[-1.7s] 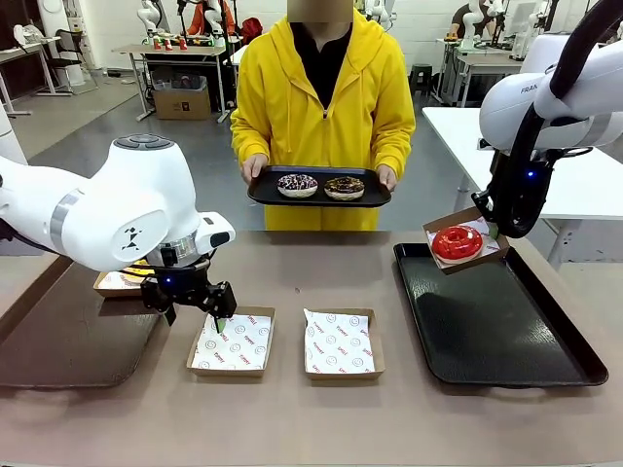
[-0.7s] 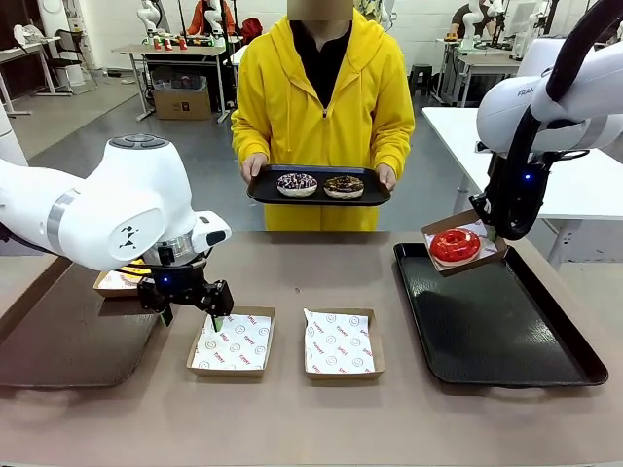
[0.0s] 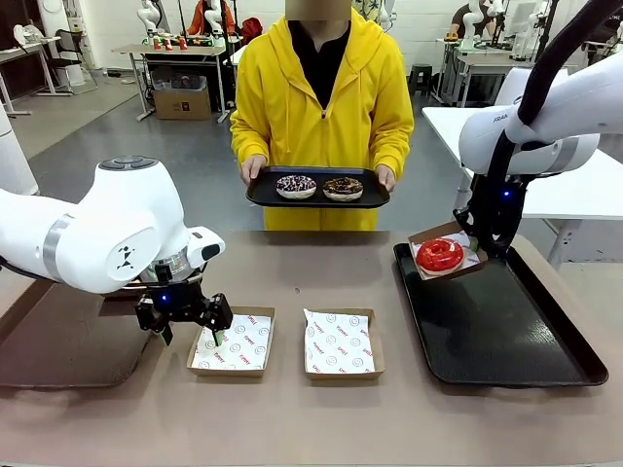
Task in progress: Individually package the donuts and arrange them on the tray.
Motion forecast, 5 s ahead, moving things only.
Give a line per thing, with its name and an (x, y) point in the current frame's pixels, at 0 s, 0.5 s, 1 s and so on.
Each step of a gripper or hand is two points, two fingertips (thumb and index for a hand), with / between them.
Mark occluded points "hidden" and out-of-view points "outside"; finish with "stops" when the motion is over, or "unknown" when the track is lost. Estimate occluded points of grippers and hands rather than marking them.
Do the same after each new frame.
red glazed donut: (440, 256) (434, 264) (433, 268) (433, 268) (432, 268) (431, 269) (432, 273) stops
paper-lined cardboard box: (448, 252) (442, 260) (441, 265) (441, 265) (440, 265) (439, 267) (440, 272) stops
paper-lined cardboard box: (232, 341) (232, 341) (232, 341) (232, 341) (232, 341) (232, 342) (236, 341) (237, 332) (238, 323) (246, 290) (256, 244)
hand on the left: (253, 178)/(247, 186) (253, 179)/(247, 187) (253, 180)/(247, 188) (253, 180)/(247, 188) (253, 180)/(247, 188) (254, 180)/(248, 188) (253, 180)/(247, 188) (253, 178)/(246, 186) (252, 177)/(246, 185) (250, 174)/(243, 186) (281, 169)/(274, 182)
robot's left gripper: (219, 342)/(172, 342) (222, 348)/(175, 346) (224, 347)/(178, 344) (227, 344)/(181, 341) (219, 340)/(194, 339) (212, 339)/(207, 339) (211, 337)/(211, 337) (211, 337)/(211, 337) (210, 335)/(210, 335) (215, 278)/(214, 278) (226, 230)/(226, 230)
robot's right gripper: (476, 249)/(475, 249) (469, 258)/(469, 258) (469, 262)/(468, 262) (469, 262)/(468, 262) (468, 262)/(467, 262) (472, 262)/(462, 262) (483, 261)/(450, 259) (484, 260)/(448, 259) (491, 251)/(451, 248) (547, 236)/(511, 219) (617, 246)/(600, 218)

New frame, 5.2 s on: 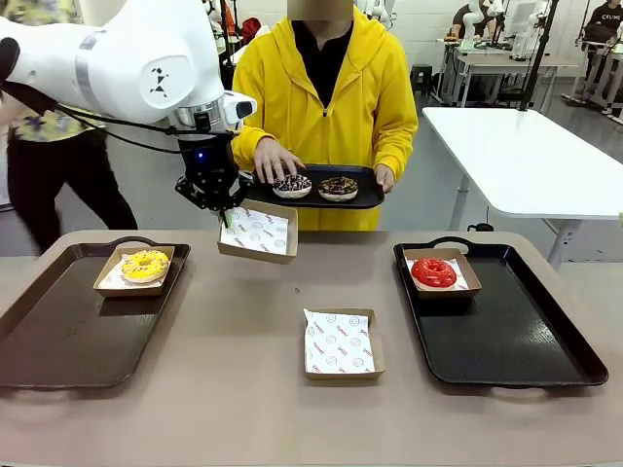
paper-lined cardboard box: (258, 232) (254, 229) (255, 229) (255, 229) (256, 230) (256, 230) (256, 230) (250, 228) (171, 253) (122, 269) (115, 275)
white-drizzled sprinkle donut: (292, 186) (291, 186) (282, 199) (273, 212) (264, 225) (264, 225) (264, 225) (260, 224) (186, 247) (139, 264) (131, 270)
chocolate glazed donut: (338, 189) (338, 189) (337, 189) (337, 190) (336, 191) (328, 192) (320, 194) (322, 192) (331, 191) (338, 191) (341, 191)
small black serving tray: (313, 186) (313, 186) (312, 187) (311, 188) (311, 189) (304, 190) (297, 192) (299, 192) (307, 190) (313, 189) (316, 189)
hand on the left: (304, 167)/(295, 178) (297, 178)/(305, 187) (286, 173)/(287, 181) (275, 167)/(269, 176) (264, 161)/(251, 170) (251, 171)/(242, 180) (238, 181)/(233, 190) (236, 179)/(229, 189) (242, 179)/(236, 188) (248, 179)/(242, 186) (251, 178)/(245, 186)
hand on the right: (380, 184)/(386, 192) (380, 184)/(386, 192) (378, 184)/(384, 192) (377, 185)/(383, 192) (376, 185)/(382, 193) (368, 187)/(375, 195) (361, 189)/(368, 197) (363, 188)/(370, 197) (373, 187)/(379, 195) (380, 187)/(386, 195) (383, 187)/(389, 196)
robot's left gripper: (227, 222)/(226, 222) (225, 220)/(225, 220) (227, 219)/(227, 219) (227, 219)/(226, 219) (227, 219)/(226, 219) (227, 219)/(226, 219) (227, 219)/(226, 219) (220, 217)/(220, 217) (128, 232)/(127, 232) (89, 260)/(88, 260) (90, 261)/(89, 261)
robot's right gripper: outside/(620, 223) (621, 276)/(621, 243) outside outside outside outside outside (600, 266)/(589, 236) (511, 252)/(475, 236) (459, 276)/(418, 272) (456, 275)/(416, 270)

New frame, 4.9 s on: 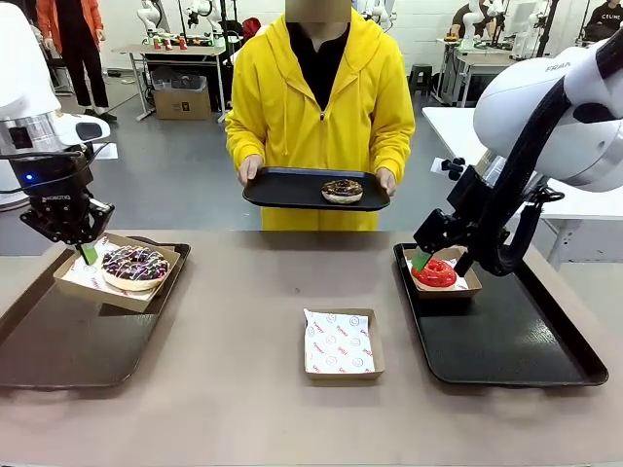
paper-lined cardboard box: (118, 272) (103, 283) (89, 293) (72, 299) (66, 301) (63, 303) (64, 307) (64, 312) (62, 318) (60, 324) (59, 326)
white-drizzled sprinkle donut: (134, 268) (120, 279) (106, 290) (89, 296) (82, 298) (79, 299) (79, 303) (79, 308) (77, 314) (73, 318) (72, 320)
robot's left gripper: (89, 261)/(89, 261) (90, 261)/(89, 261) (69, 277)/(68, 277) (44, 291)/(43, 291) (32, 296)/(32, 296) (34, 296)/(33, 296) (35, 296)/(34, 296) (36, 303)/(35, 303) (45, 307)/(24, 307) (46, 307)/(22, 307) (55, 304)/(9, 304)
robot's right gripper: (457, 274)/(417, 268) (455, 276)/(414, 271) (422, 297)/(374, 302) (399, 313)/(352, 318) (393, 325)/(345, 327) (395, 324)/(347, 326) (397, 337)/(349, 337) (397, 345)/(349, 343) (382, 347)/(365, 346) (372, 347)/(371, 347) (372, 347)/(371, 347)

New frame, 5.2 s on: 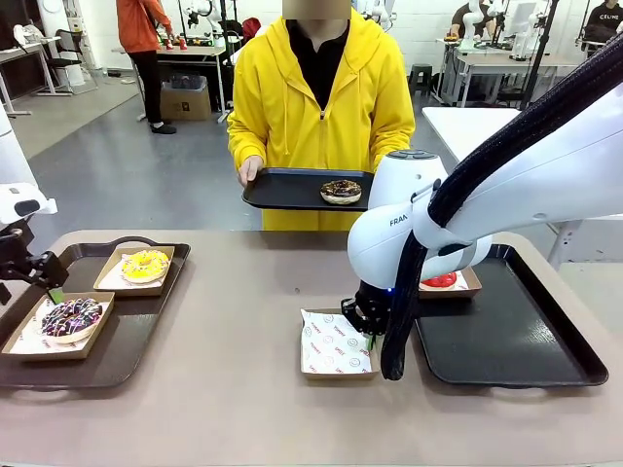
paper-lined cardboard box: (340, 343) (335, 337) (331, 271) (333, 232) (339, 224) (342, 225) (342, 224) (343, 225) (344, 225) (391, 226) (483, 242)
chocolate glazed donut: (341, 192) (341, 192) (339, 191) (337, 190) (335, 188) (327, 176) (331, 209) (336, 224) (340, 226) (385, 228) (475, 247)
small black serving tray: (315, 189) (316, 189) (314, 188) (312, 187) (312, 187) (313, 188) (317, 192) (316, 193) (310, 196) (301, 196) (293, 195)
hand on the left: (250, 180)/(244, 188) (251, 180)/(245, 188) (254, 167)/(240, 186) (302, 173)/(302, 185) (338, 179)/(348, 186) (337, 172)/(346, 179) (344, 195)/(353, 209) (344, 196)/(352, 209) (283, 191)/(284, 203) (233, 188)/(228, 197) (226, 188)/(219, 194)
hand on the right: (383, 187)/(388, 195) (383, 187)/(388, 195) (380, 186)/(386, 194) (379, 185)/(385, 193) (379, 185)/(385, 193) (379, 185)/(385, 193) (382, 188)/(388, 196) (382, 190)/(388, 197) (376, 190)/(382, 199) (367, 190)/(374, 199) (360, 190)/(368, 197)
robot's left gripper: (57, 302)/(8, 303) (57, 283)/(17, 294) (0, 240)/outside outside outside stops
robot's right gripper: (372, 347)/(371, 347) (370, 335)/(369, 335) (365, 263)/(364, 263) (369, 223)/(369, 223) (372, 220)/(372, 220) (374, 223)/(373, 223) (373, 220)/(372, 220) (374, 220)/(373, 220) (373, 220)/(373, 220) (405, 214)/(404, 214) (531, 236)/(530, 236)

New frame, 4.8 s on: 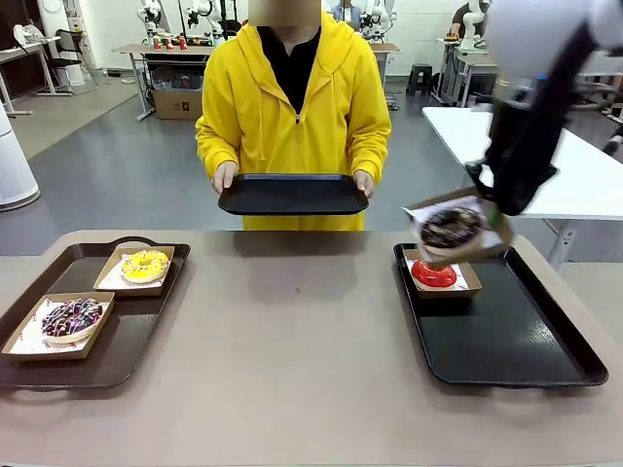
paper-lined cardboard box: (459, 228) (519, 264) (511, 270) (513, 270) (512, 303) (510, 317) (509, 321) stops
chocolate glazed donut: (451, 231) (512, 271) (504, 276) (507, 276) (505, 310) (503, 324) (503, 327) stops
small black serving tray: (293, 195) (292, 196) (311, 195) (358, 183) (422, 167) (465, 160) (489, 166) (509, 174) (523, 179) (526, 179) (529, 180)
hand on the left: (227, 187)/(220, 193) (225, 189)/(218, 196) (241, 191)/(238, 202) (297, 186)/(296, 196) (381, 175)/(382, 184) (456, 174)/(456, 183) (495, 181)/(498, 190) (526, 189)/(532, 200) (546, 194)/(553, 206) stops
hand on the right: (360, 190)/(368, 197) (359, 190)/(367, 197) (374, 179)/(380, 188) (404, 162)/(412, 168) (443, 148)/(450, 142) (455, 140)/(462, 131) (469, 146)/(478, 137) (485, 154)/(495, 145) (494, 160)/(506, 151) stops
robot's right gripper: (484, 218)/(484, 218) (552, 257)/(551, 257) (542, 263)/(542, 263) (545, 264)/(544, 264) (543, 297)/(543, 297) (549, 313)/(529, 312) (553, 309)/(527, 308) (574, 298)/(530, 297) (576, 297)/(530, 296) (552, 290)/(531, 278) (593, 272)/(612, 236)

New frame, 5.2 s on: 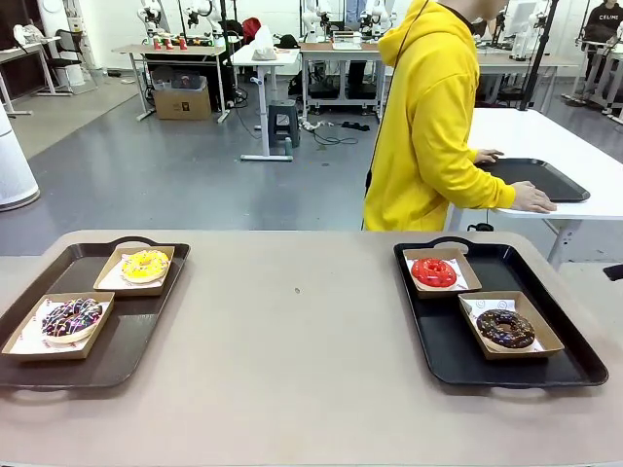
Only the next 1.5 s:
robot's right gripper: (610, 274)/outside outside stops

